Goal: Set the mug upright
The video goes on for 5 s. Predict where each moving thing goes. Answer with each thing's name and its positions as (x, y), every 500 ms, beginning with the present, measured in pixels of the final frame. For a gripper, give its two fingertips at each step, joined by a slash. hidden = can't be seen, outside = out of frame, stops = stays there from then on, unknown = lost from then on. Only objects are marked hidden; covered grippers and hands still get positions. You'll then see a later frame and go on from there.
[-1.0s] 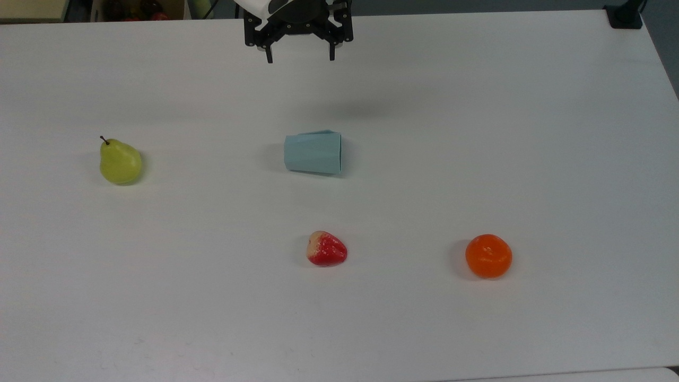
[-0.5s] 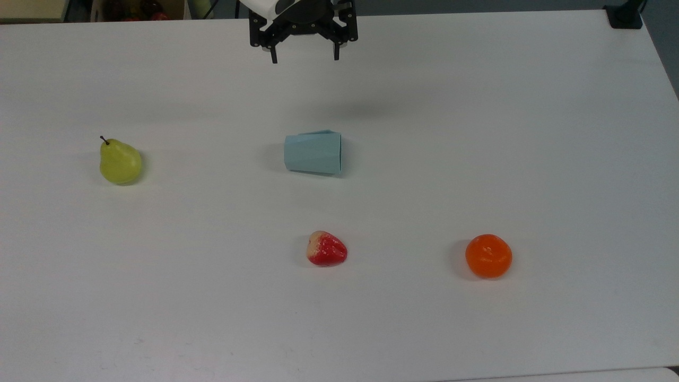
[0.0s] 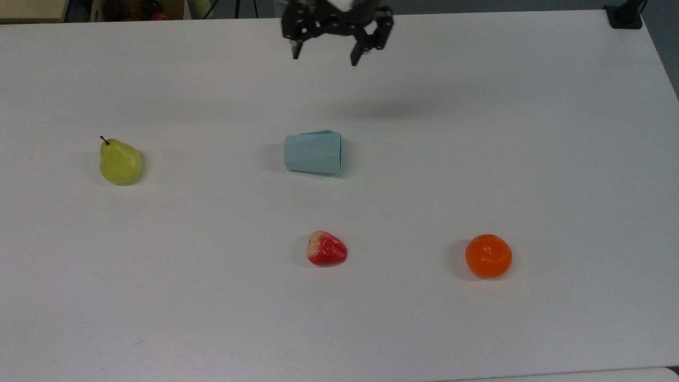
teal faceted mug: (313, 153) (313, 153) (313, 153) (313, 153) (312, 154) (314, 148) (327, 131) (373, 145) (381, 146) stops
gripper: (297, 54)/(350, 61) (327, 77)/(368, 95) (326, 113)/(357, 137) (306, 125)/(335, 149) (306, 135)/(324, 150) (302, 139)/(306, 143) (309, 123)/(313, 126) (355, 142)/(360, 143) (354, 150)/(368, 149) (326, 137)/(373, 137) (271, 79)/(325, 79)

